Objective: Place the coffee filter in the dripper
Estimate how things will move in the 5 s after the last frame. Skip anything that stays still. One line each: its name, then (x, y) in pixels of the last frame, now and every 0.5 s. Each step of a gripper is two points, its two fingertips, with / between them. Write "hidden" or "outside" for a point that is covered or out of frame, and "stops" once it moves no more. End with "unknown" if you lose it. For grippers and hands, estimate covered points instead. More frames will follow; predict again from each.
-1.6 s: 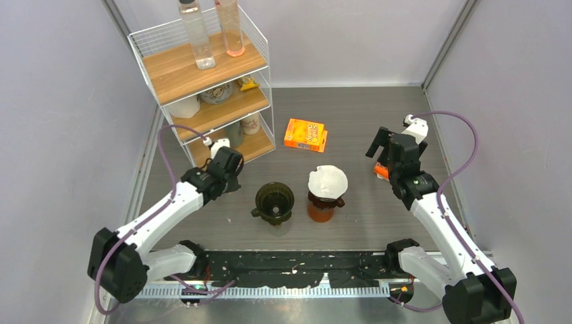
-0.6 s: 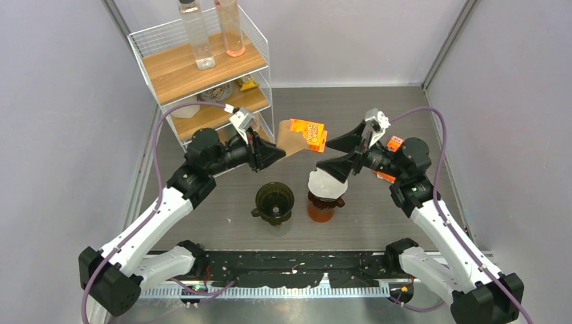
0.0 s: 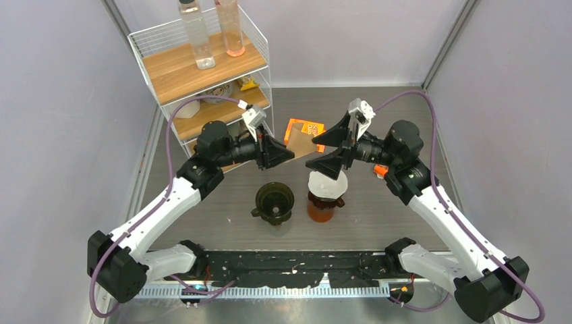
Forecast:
robot's left gripper: (292, 151)/(294, 154) (296, 154)/(297, 157) (299, 153)/(300, 156) (299, 152)/(301, 156) (286, 135)/(301, 148) (292, 135)/(301, 151) (301, 137)/(303, 143) (302, 138)/(302, 139) (297, 144)/(297, 145) stops
robot's right gripper: (306, 162)/(312, 140) (304, 156)/(310, 132) (300, 155)/(304, 136) (302, 144)/(303, 143) (311, 134)/(311, 133) (312, 131)/(312, 131) (308, 131)/(308, 130) (307, 134)/(312, 128) (326, 138)/(343, 127) (322, 149)/(337, 135) (321, 148)/(336, 135)

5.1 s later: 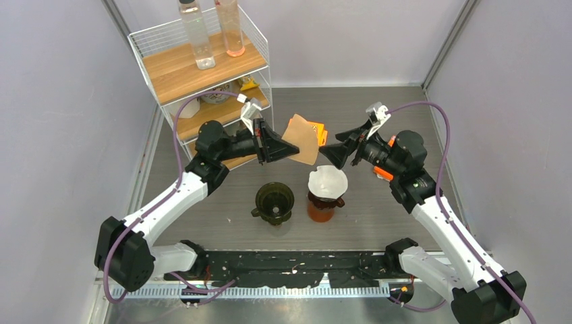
brown paper coffee filter: (301, 141) (302, 141) (302, 141) (304, 146) (305, 150) (304, 148) (306, 138) (318, 121) stops
robot's left gripper: (299, 148)/(299, 148) (299, 149)/(299, 149) (299, 148)/(299, 148) (301, 153)/(301, 153) (303, 156)/(303, 156) (303, 157)/(303, 157) (296, 139)/(304, 155) (277, 116)/(296, 123) (300, 106)/(320, 109) (297, 109)/(321, 113) (291, 110)/(317, 114)
robot's right gripper: (321, 147)/(336, 135) (318, 150)/(332, 137) (318, 154)/(330, 139) (314, 151)/(324, 137) (306, 153)/(311, 140) (306, 150)/(307, 149) (310, 141)/(311, 141) (321, 123)/(322, 123) (325, 121)/(326, 121) stops

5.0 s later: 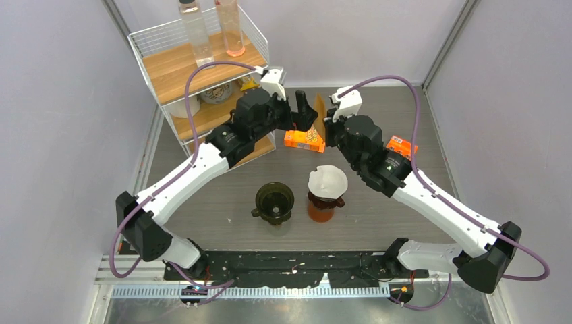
brown paper coffee filter: (320, 117) (317, 117) (314, 118) (313, 122) (313, 123) (312, 120) (311, 117) (295, 140) (270, 182) (277, 197) (276, 195)
robot's left gripper: (292, 109)/(317, 113) (295, 109)/(318, 113) (305, 111)/(309, 112) (298, 115)/(300, 116) (296, 117)/(297, 118) (297, 118)/(298, 119) (295, 119)/(296, 119) (280, 132)/(280, 132) (255, 181)/(255, 182) (261, 197)/(262, 197) (251, 187)/(265, 198)
robot's right gripper: (324, 119)/(325, 119) (322, 119)/(323, 118) (323, 117)/(324, 117) (334, 115)/(334, 115) (333, 117)/(334, 117) (314, 126)/(328, 120) (329, 129)/(356, 123) (372, 130)/(400, 138) (369, 135)/(396, 142) stops

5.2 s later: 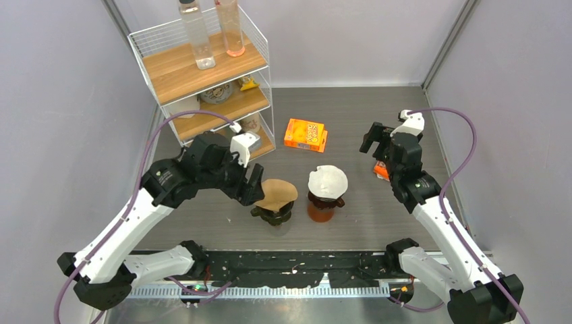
robot's left gripper: (247, 182)/(264, 195) (263, 180)/(267, 184) (276, 191)/(277, 192) (278, 204)/(279, 205) (276, 203)/(277, 204) (278, 200)/(279, 202) (276, 200)/(277, 201) (276, 204)/(277, 205) (274, 208)/(275, 209) stops

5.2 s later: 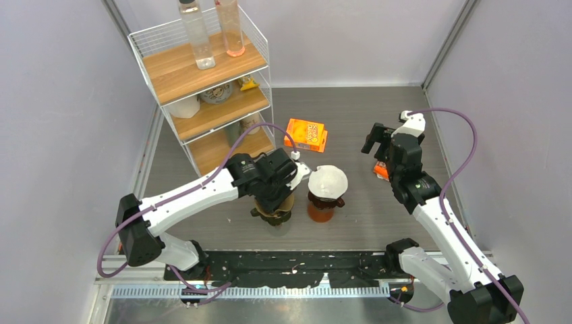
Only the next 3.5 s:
robot's left gripper: (275, 209)/(276, 210) (275, 209)/(277, 211) (275, 209)/(277, 212) (275, 210)/(276, 211) (275, 205)/(276, 207) (251, 168)/(274, 190) (197, 164)/(226, 155) (194, 174)/(217, 157)

